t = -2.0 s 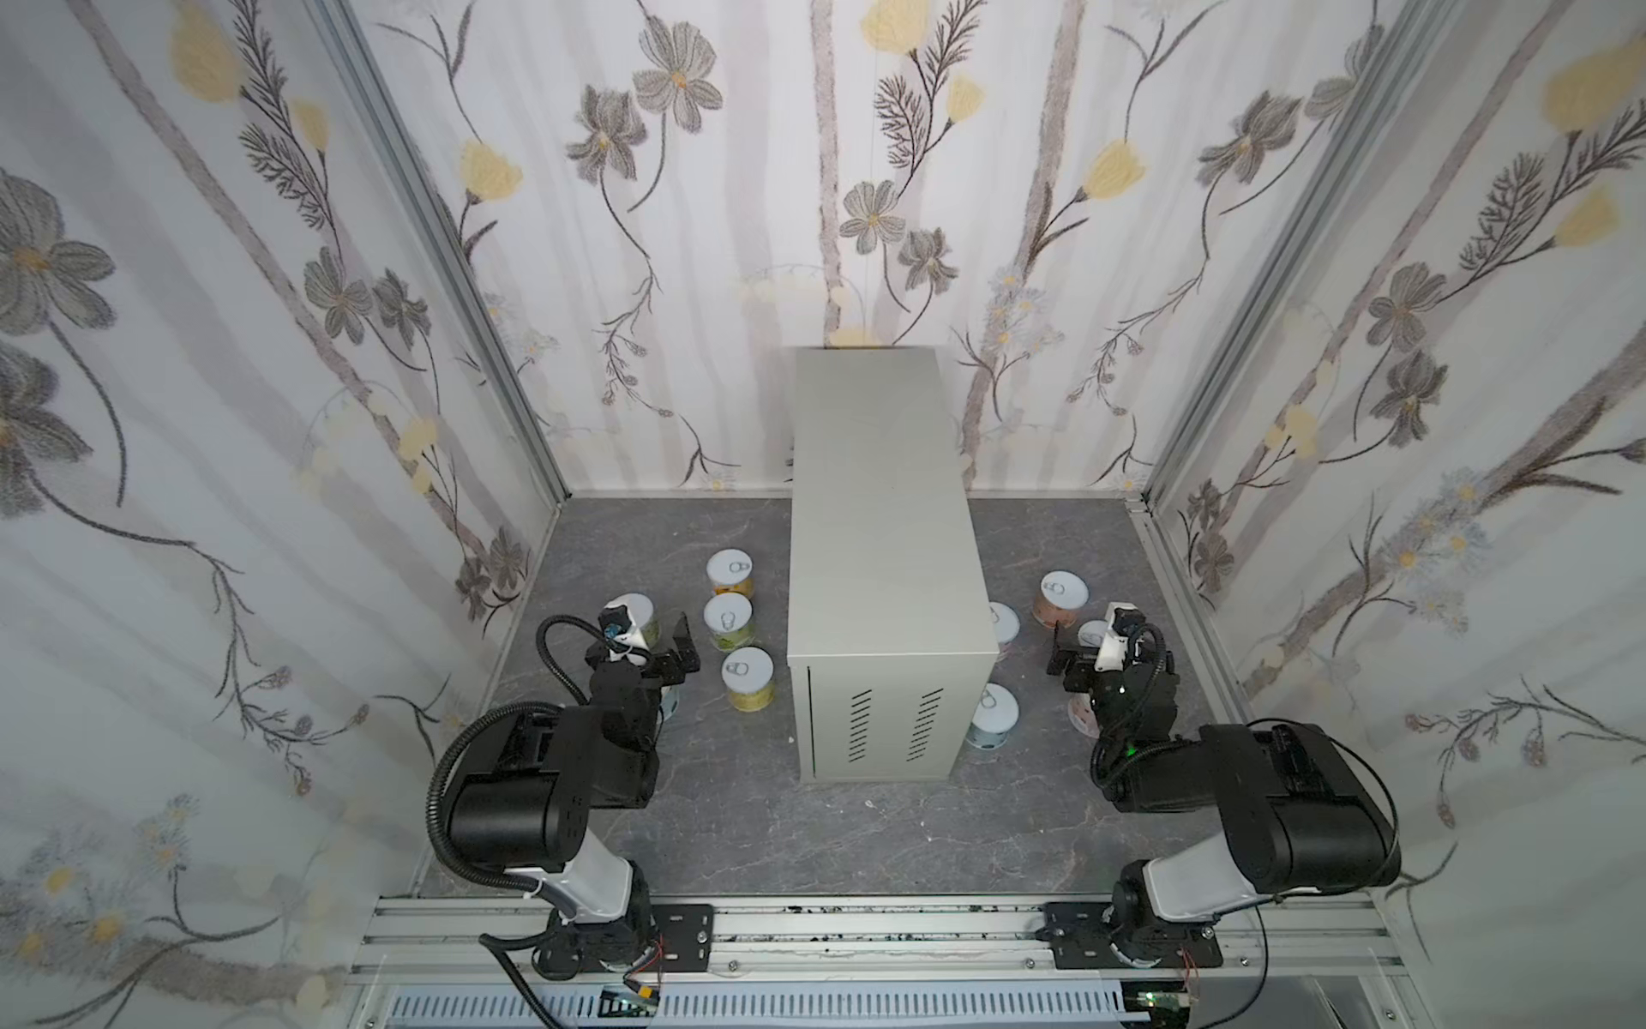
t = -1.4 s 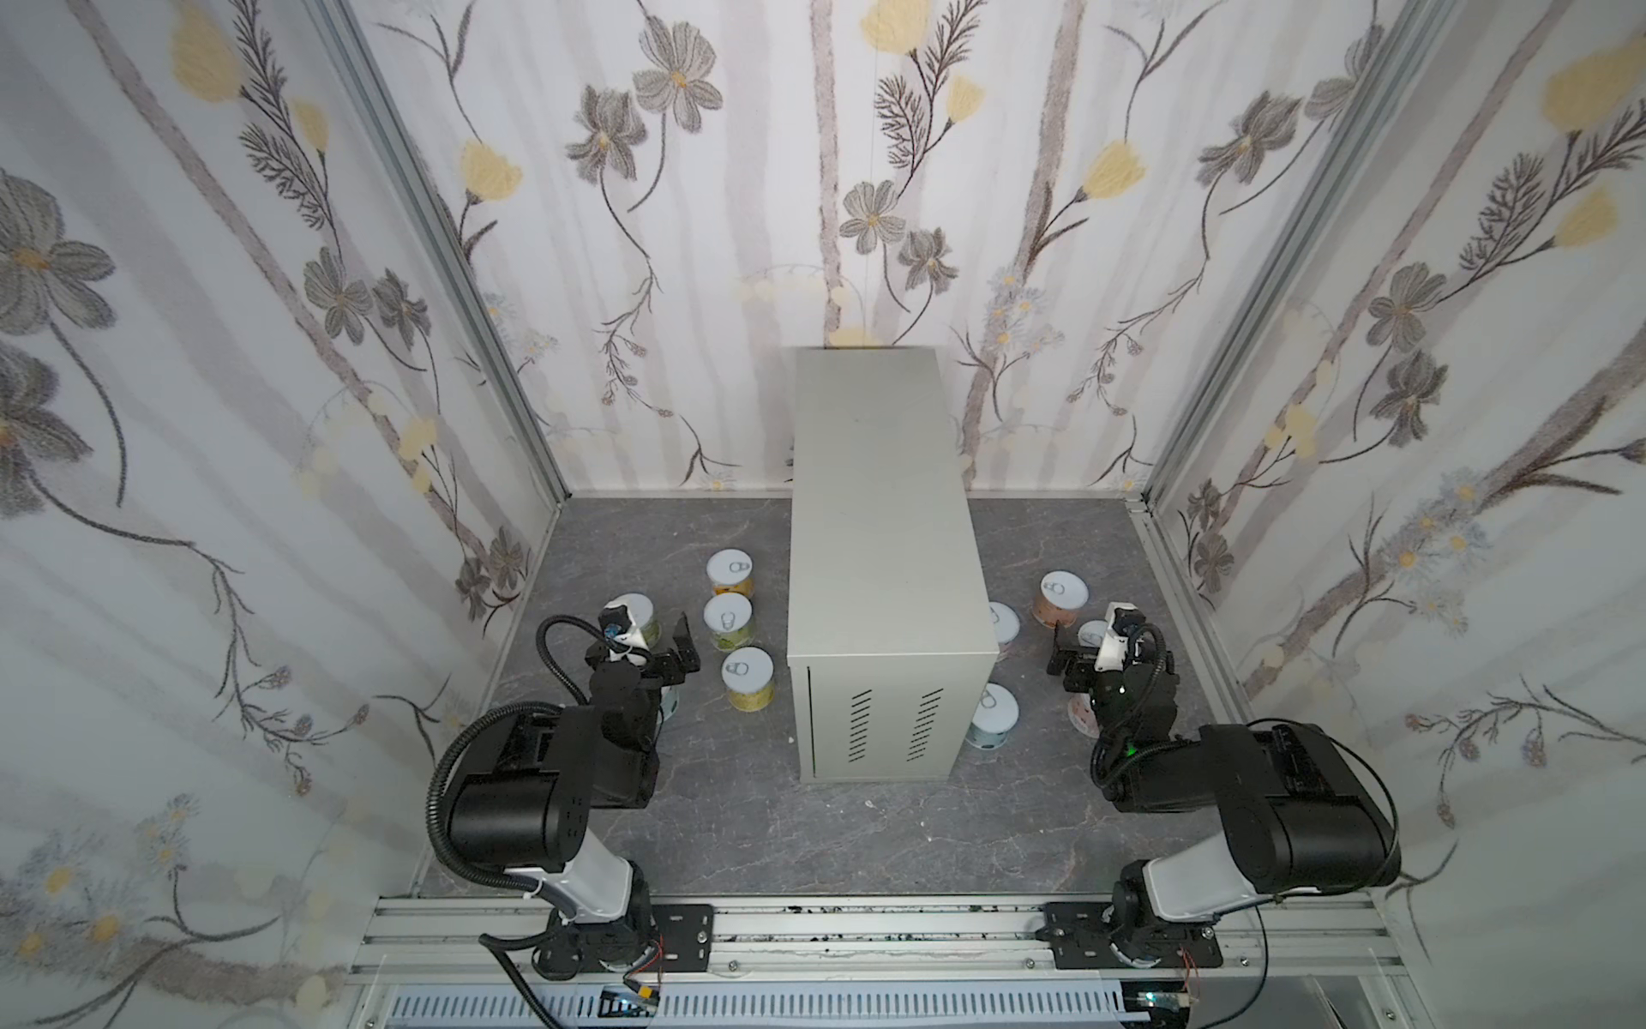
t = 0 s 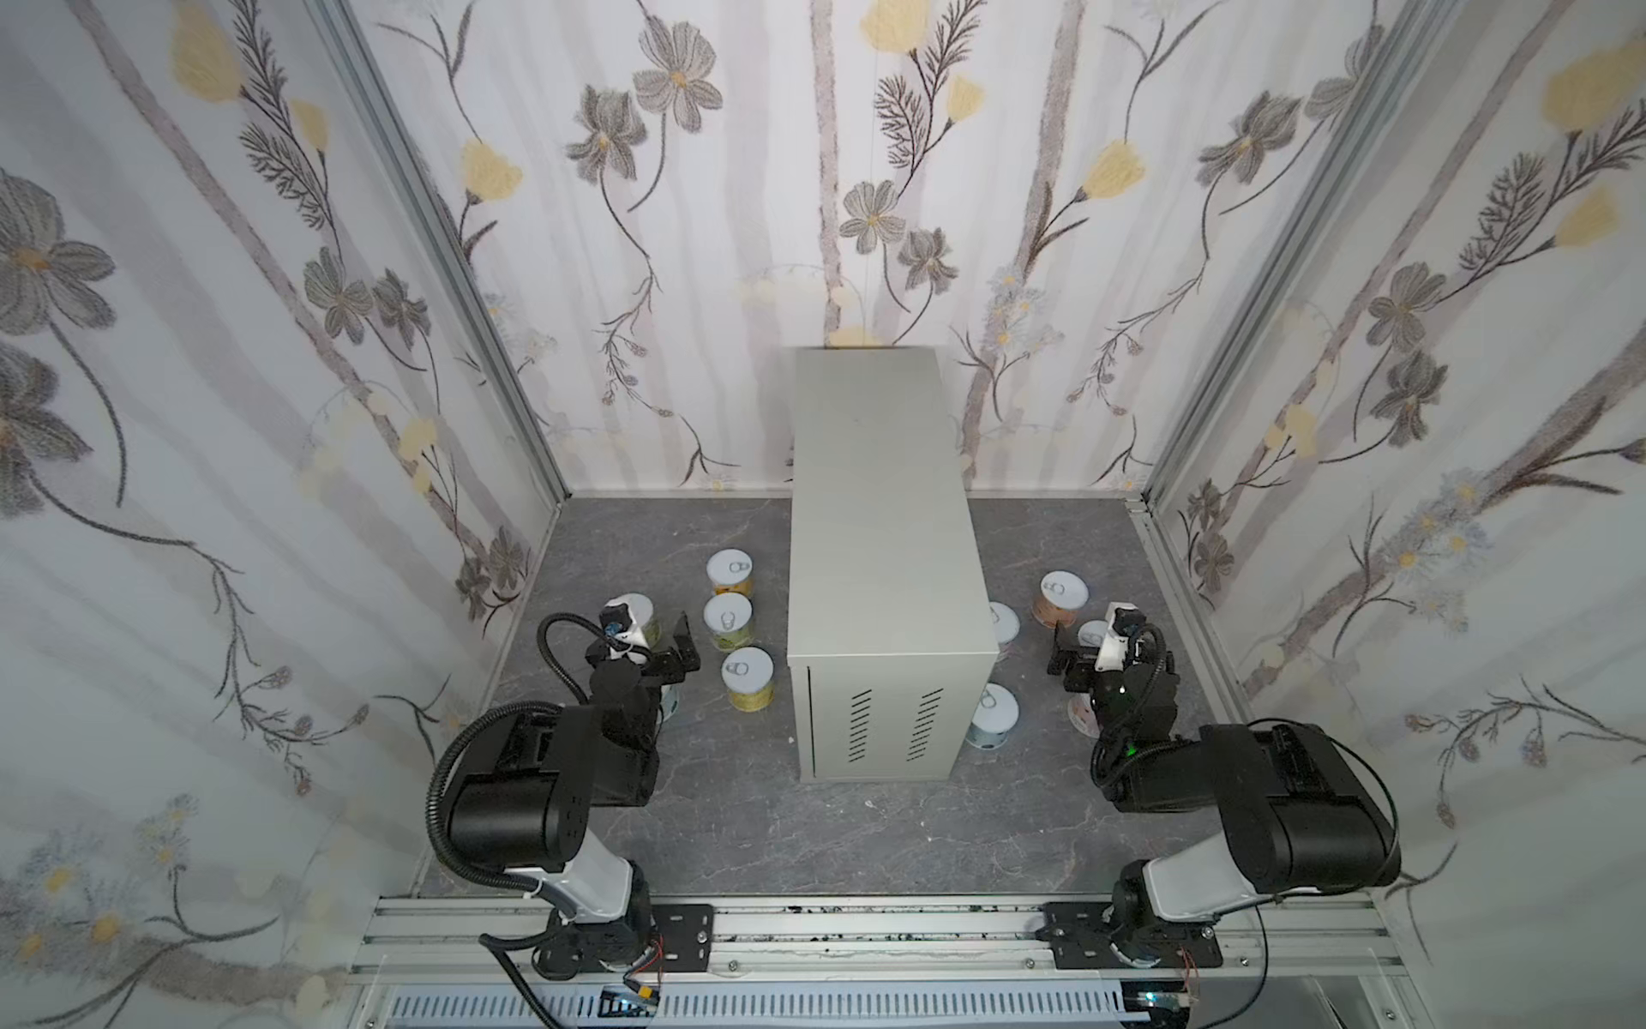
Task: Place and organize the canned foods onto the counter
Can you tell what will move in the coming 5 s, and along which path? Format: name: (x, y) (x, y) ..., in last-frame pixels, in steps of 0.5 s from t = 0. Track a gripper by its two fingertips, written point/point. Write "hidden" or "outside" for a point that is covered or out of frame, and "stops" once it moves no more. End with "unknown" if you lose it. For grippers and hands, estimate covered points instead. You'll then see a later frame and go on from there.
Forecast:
pink can: (1101, 705) (1101, 705) (1101, 705) (1101, 705) (1101, 705) (1101, 705) (1101, 705) (1101, 705) hidden (1044, 422) (960, 446)
robot's left gripper: (615, 626)/(678, 615) (611, 621)/(674, 608) (547, 504)/(622, 479) (587, 511)/(665, 503) (633, 526)/(708, 534) (646, 534)/(720, 548) (648, 536)/(722, 551) (651, 537)/(725, 553) (653, 528)/(726, 547) (664, 524)/(737, 549) (712, 457)/(782, 512)
robot's right gripper: (1058, 624)/(1123, 628) (1062, 617)/(1127, 624) (1099, 559)/(1169, 577) (1085, 644)/(1145, 679) (1087, 670)/(1151, 703) (1076, 673)/(1138, 703) (1076, 692)/(1131, 718) (1081, 692)/(1125, 713) (1119, 601)/(1170, 623) (1069, 476)/(1126, 479) (932, 452)/(981, 434)

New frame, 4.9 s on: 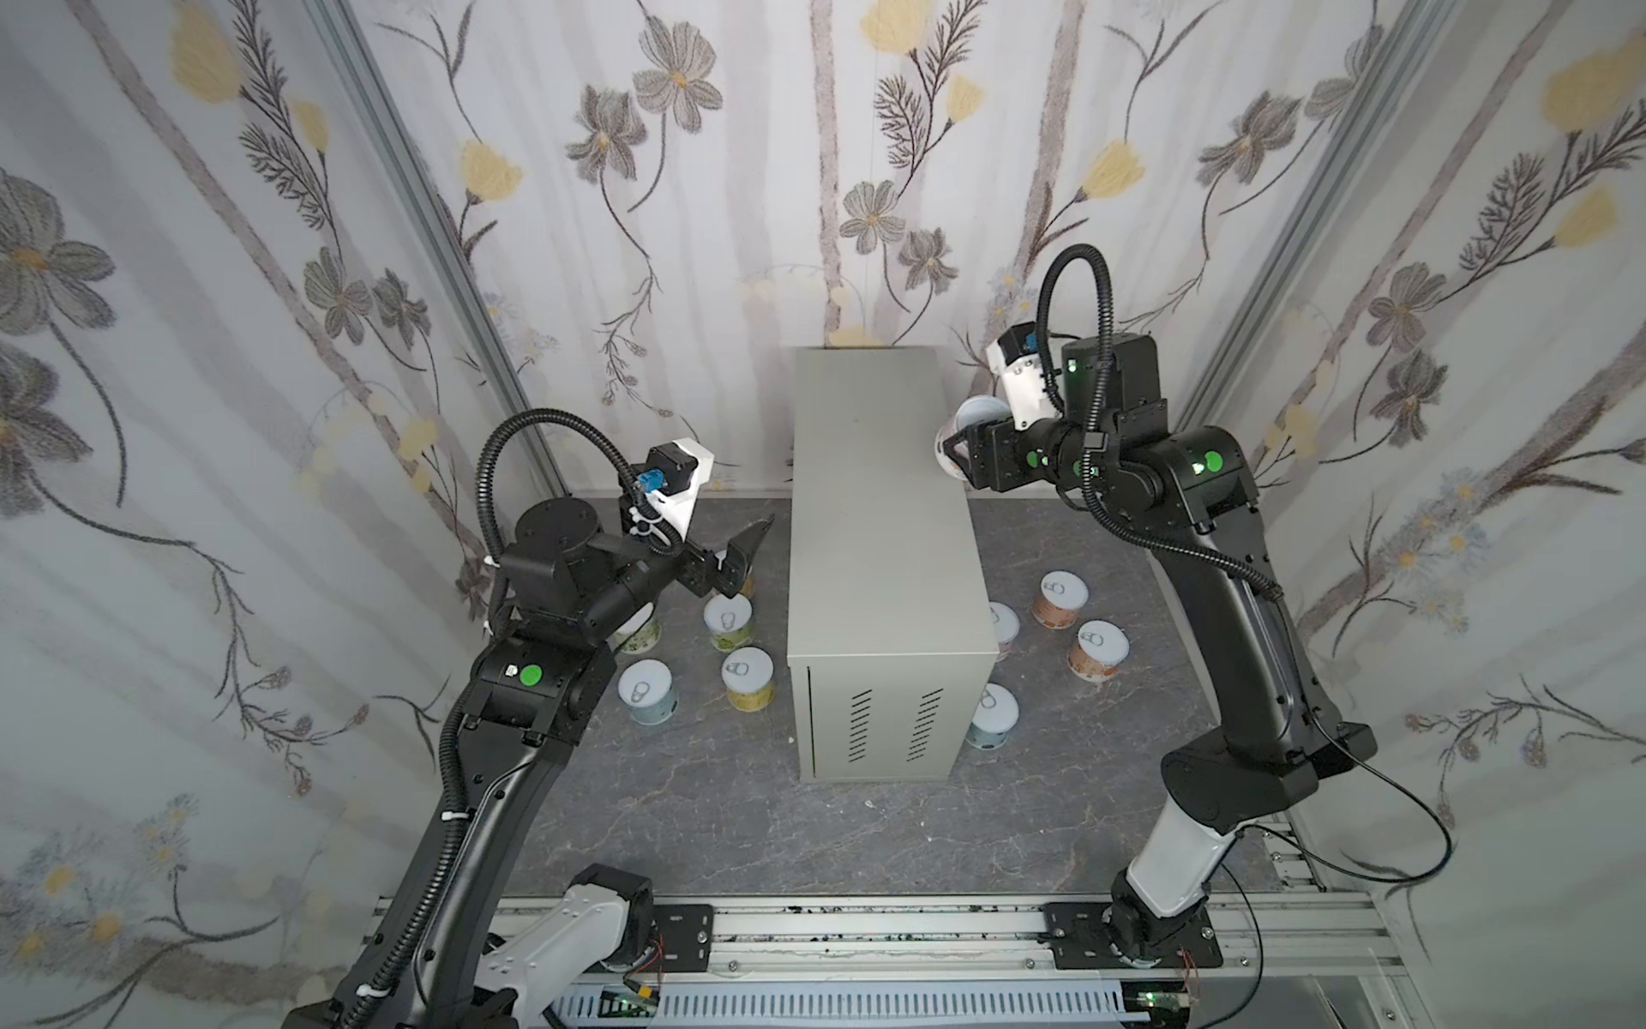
pink can: (977, 437) (892, 481) (887, 481) (882, 473) (882, 478) (882, 474) (894, 432) (906, 399) (904, 380) stops
robot's left gripper: (700, 463)/(772, 515) (788, 443)/(846, 513) (825, 474)/(876, 544) (827, 476)/(878, 546) (817, 481)/(870, 549) (810, 483)/(865, 549) (746, 496)/(809, 553) (682, 497)/(755, 539) (674, 510)/(745, 544) stops
robot's right gripper: (952, 443)/(1003, 428) (872, 491)/(916, 465) (867, 493)/(911, 465) (863, 485)/(906, 458) (860, 485)/(907, 457) (862, 478)/(907, 452) (875, 433)/(922, 415) (890, 393)/(936, 381) (883, 375)/(927, 363) (876, 369)/(919, 356) (866, 377)/(923, 359)

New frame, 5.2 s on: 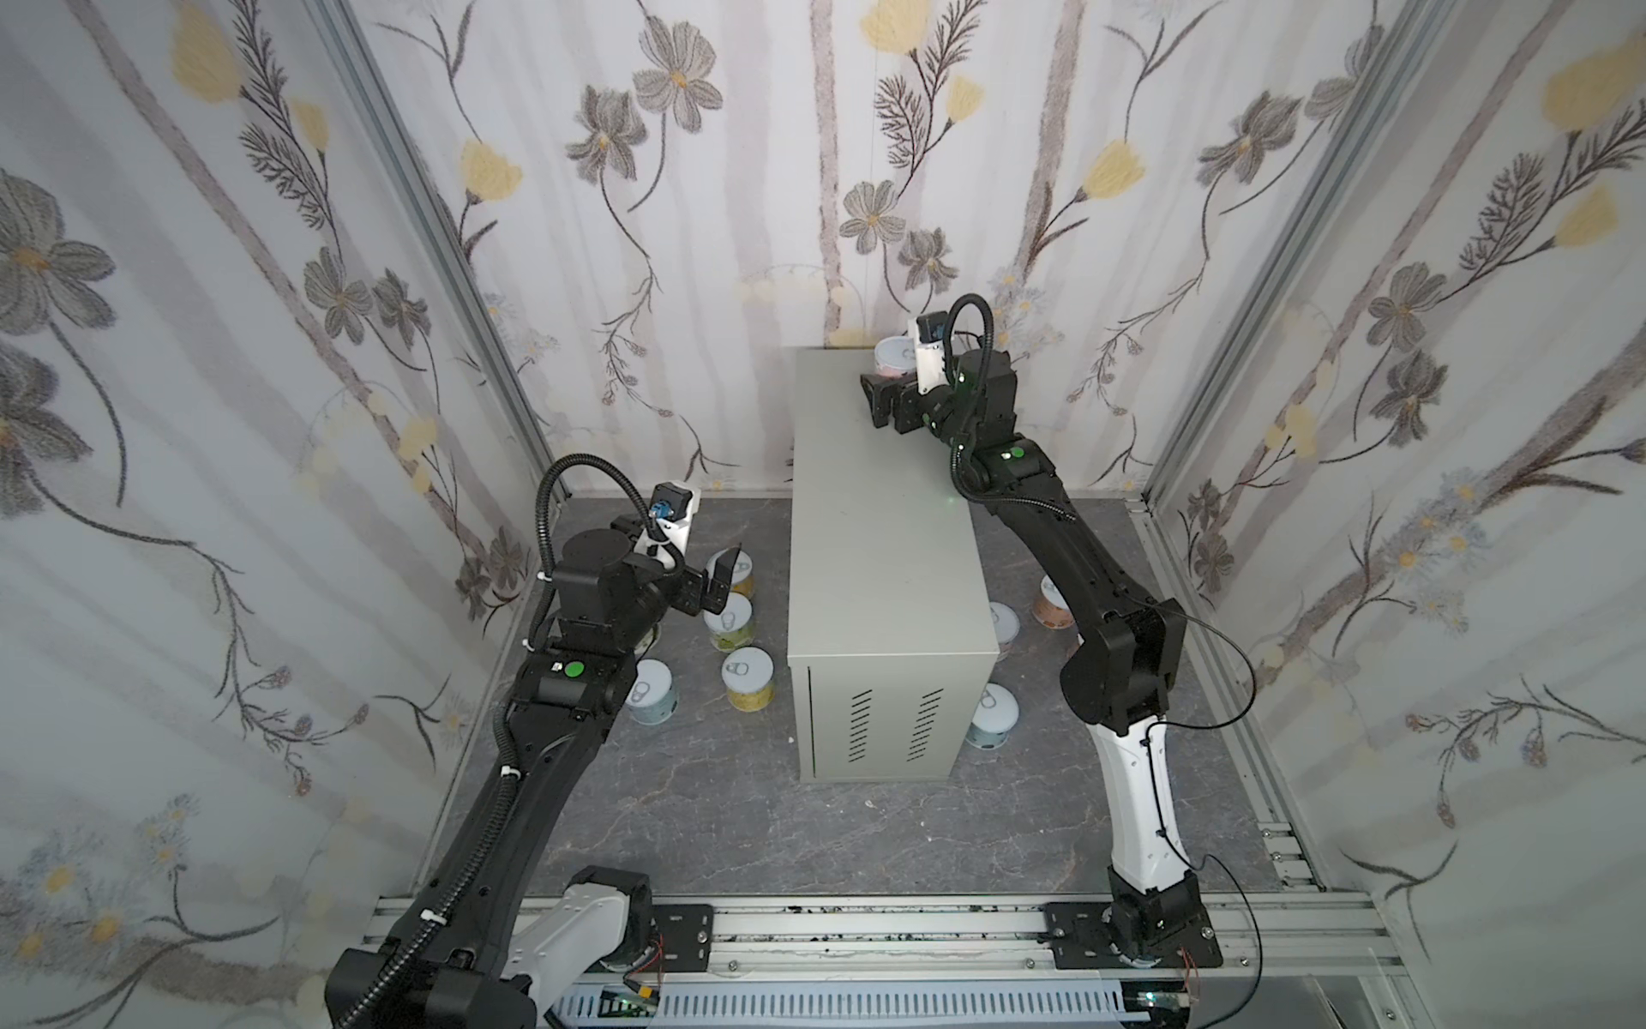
yellow can: (748, 679) (748, 679) (748, 679) hidden hidden hidden hidden hidden hidden (742, 452) (779, 415)
robot's left gripper: (666, 516)/(736, 546) (655, 565)/(727, 566) (677, 670)/(743, 654) (705, 689)/(768, 673) (715, 683)/(777, 670) (722, 687)/(778, 677) (723, 687)/(769, 681) (705, 640)/(754, 633) (673, 511)/(732, 506) (716, 452)/(774, 455) (753, 412)/(810, 419)
robot's right gripper: (866, 378)/(924, 359) (873, 390)/(931, 372) (905, 417)/(962, 393) (950, 483)/(1010, 454) (955, 498)/(1012, 467) (948, 500)/(1004, 469) (946, 501)/(1000, 470) (946, 514)/(998, 488) (935, 528)/(978, 508) (921, 524)/(969, 509) (921, 526)/(972, 505)

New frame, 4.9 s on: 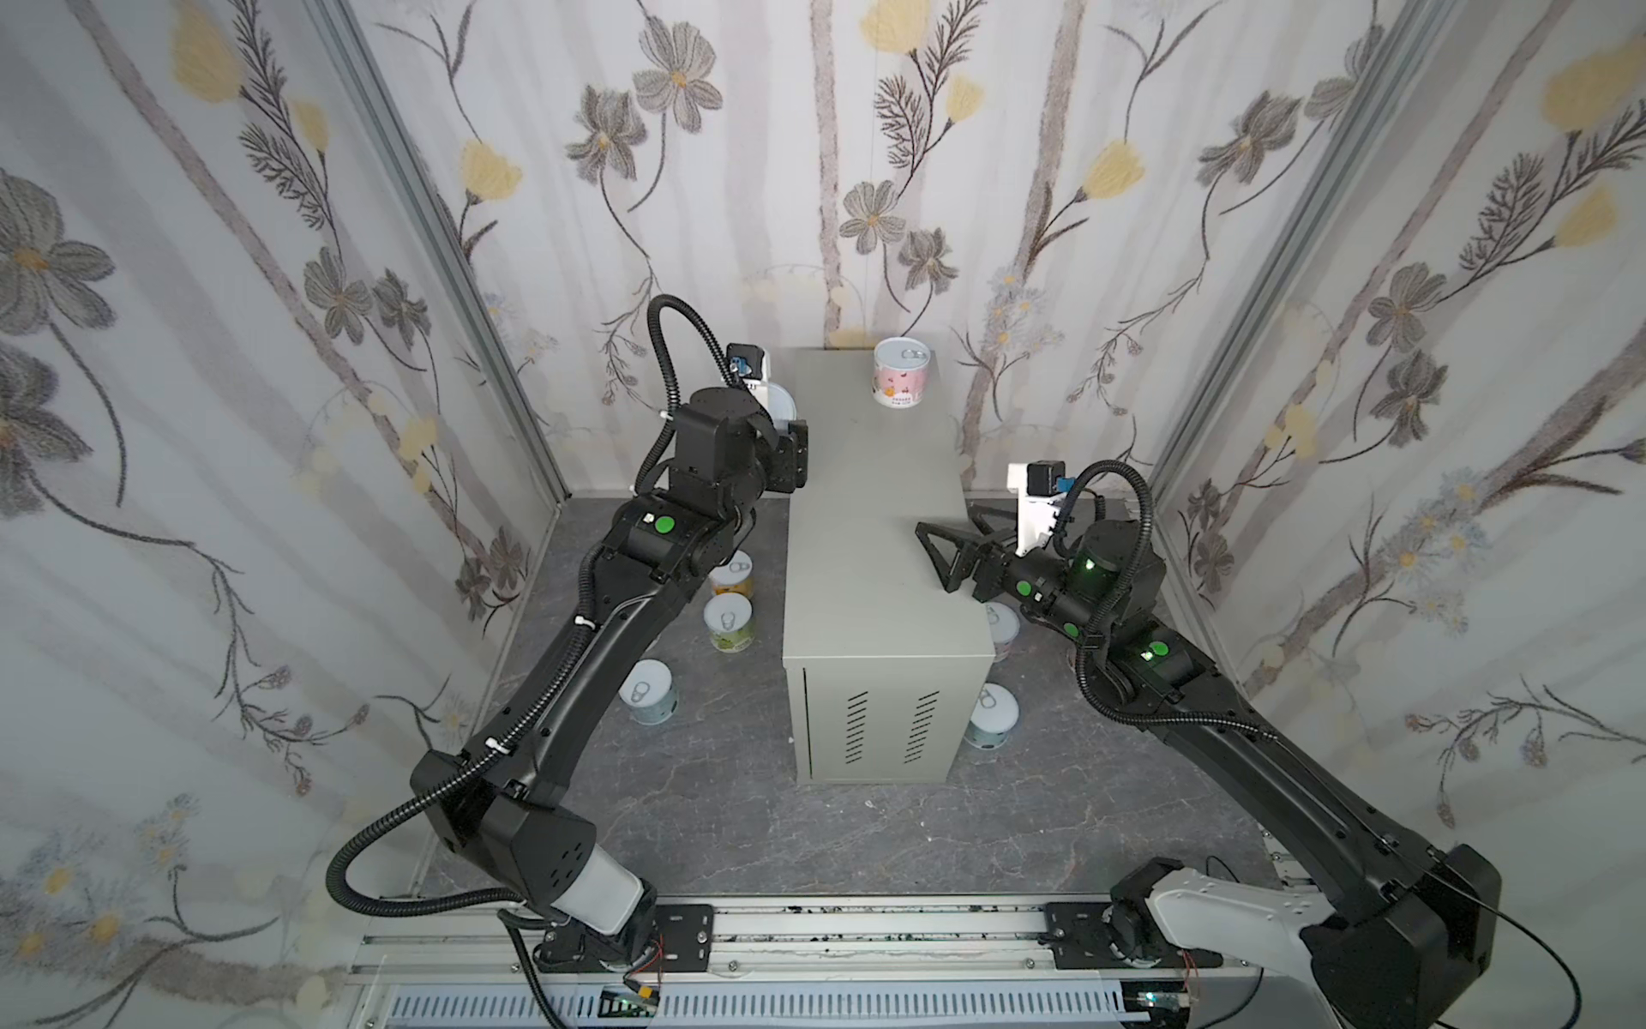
yellow can: (769, 419) (818, 396) (834, 410) (836, 414) (836, 416) (836, 417) (836, 417) (836, 417) (841, 412) (846, 407) (848, 399)
robot's left gripper: (744, 419)/(802, 426) (796, 397)/(850, 409) (815, 408)/(865, 421) (813, 415)/(864, 430) (812, 417)/(864, 432) (808, 412)/(874, 431) (789, 433)/(857, 457) (777, 449)/(837, 467) (784, 435)/(839, 453) (811, 416)/(857, 437) (808, 393)/(850, 409)
robot's right gripper: (918, 528)/(968, 510) (938, 521)/(997, 497) (944, 532)/(1003, 509) (947, 531)/(1006, 509) (948, 533)/(1007, 511) (949, 531)/(1007, 509) (944, 528)/(1002, 502) (940, 496)/(999, 460) (922, 445)/(981, 407) (907, 421)/(961, 387) (902, 399)/(955, 366)

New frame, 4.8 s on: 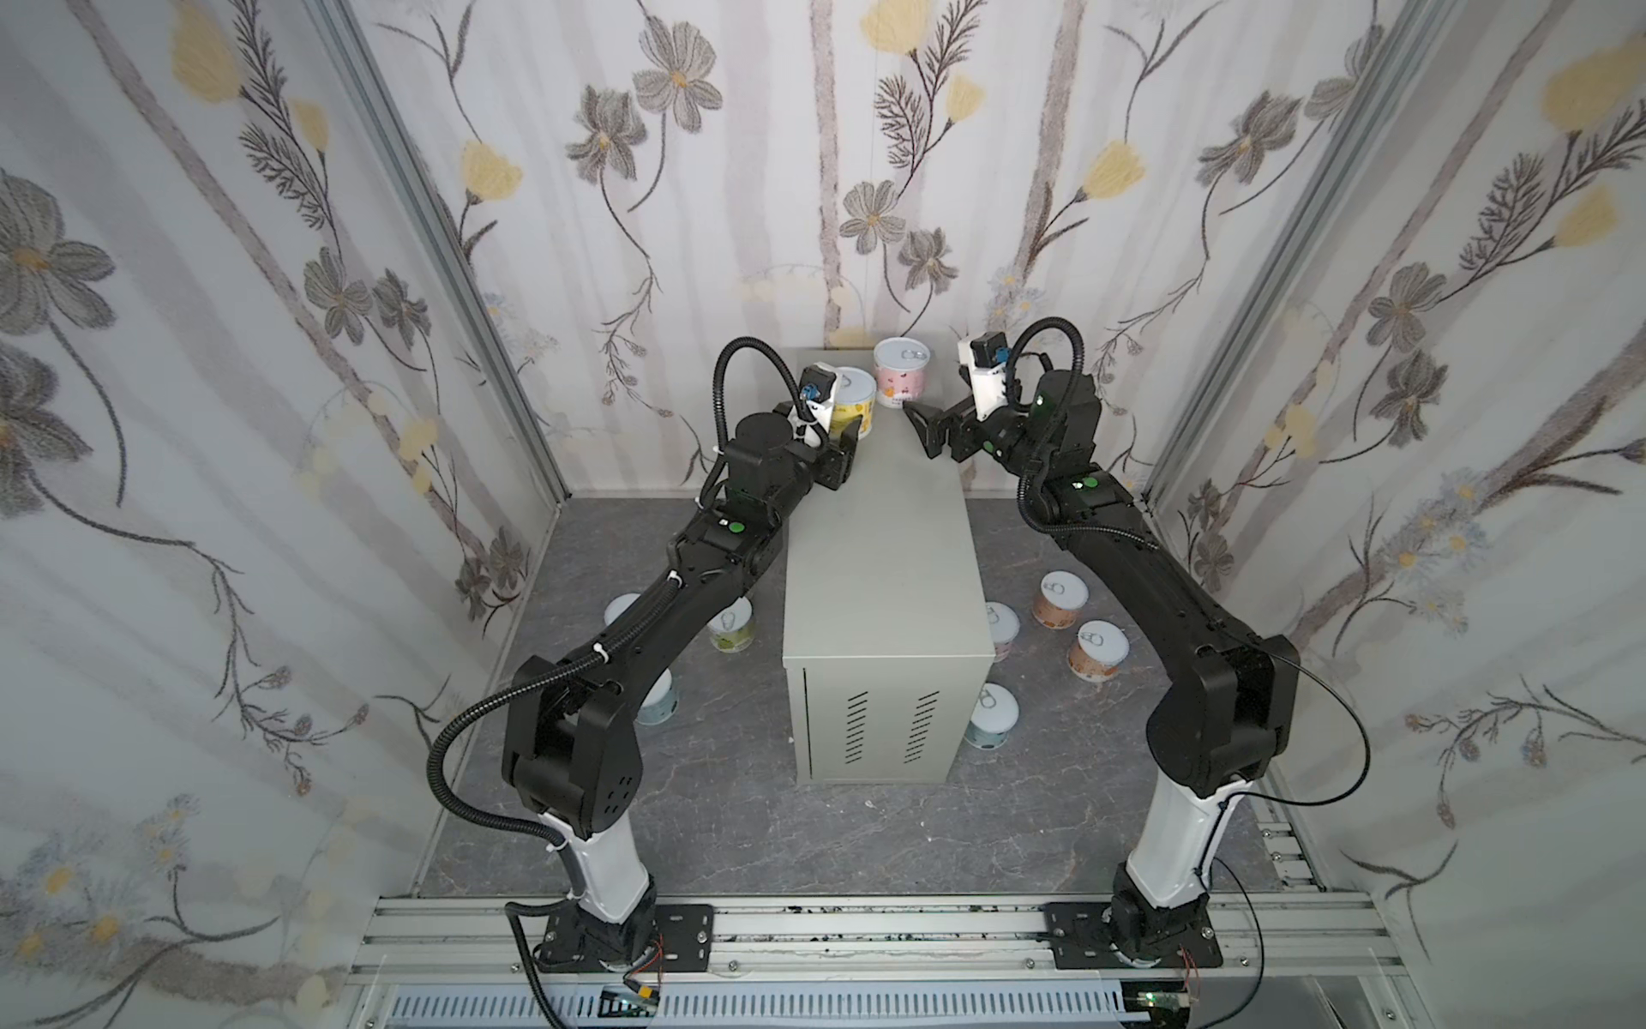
robot's left gripper: (813, 401)/(855, 418) (807, 383)/(849, 398) (809, 374)/(850, 388) (812, 370)/(853, 385) stops
robot's right gripper: (905, 402)/(959, 369) (900, 400)/(952, 367) (897, 402)/(946, 370) (901, 397)/(949, 368) (898, 398)/(944, 369) (897, 396)/(943, 367) (897, 395)/(942, 366) (897, 393)/(940, 365) (896, 389)/(937, 363) stops

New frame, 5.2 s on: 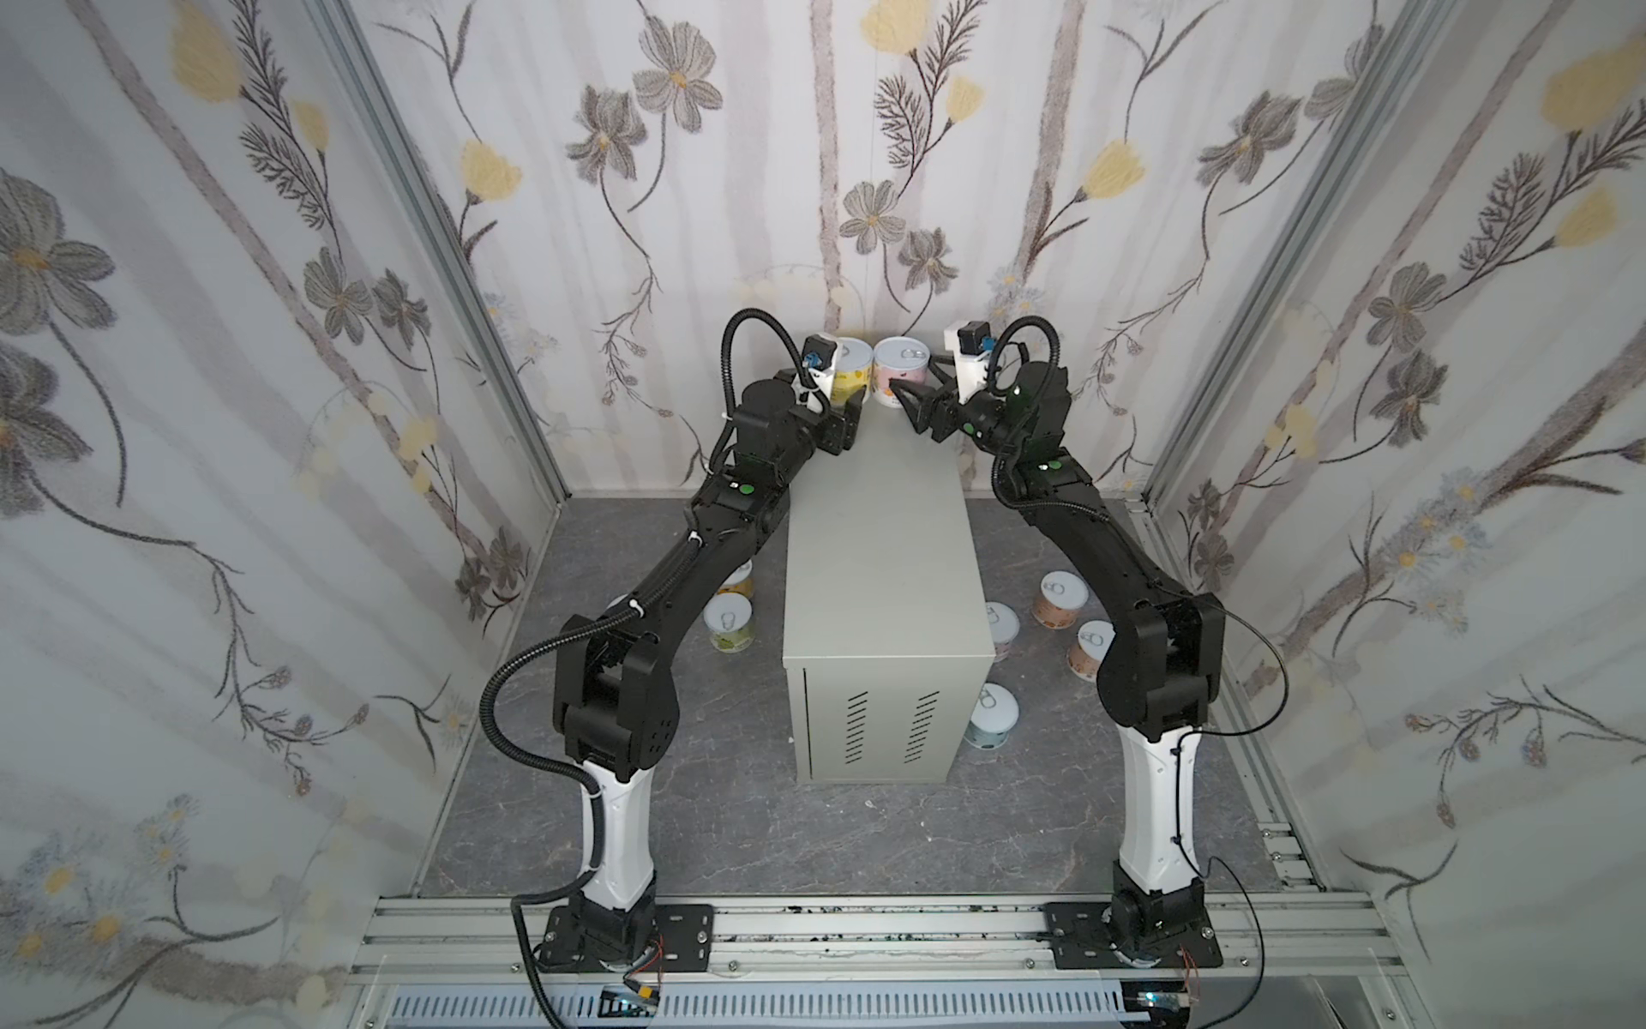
robot's left gripper: (816, 373)/(863, 393) (818, 373)/(863, 393) (815, 370)/(867, 392) (796, 369)/(860, 399) (728, 348)/(805, 377) (662, 391)/(743, 409) (646, 410)/(727, 426) (647, 415)/(728, 430) (647, 419)/(726, 433) (652, 427)/(729, 441) (654, 432)/(731, 446)
robot's right gripper: (893, 382)/(925, 359) (891, 381)/(926, 357) (889, 384)/(933, 355) (928, 376)/(980, 347) (1050, 518)/(1122, 525) (1067, 616)/(1131, 644) (1081, 637)/(1140, 671) (1069, 641)/(1127, 669) (1074, 640)/(1118, 659) (1075, 637)/(1118, 653) (1089, 638)/(1135, 655)

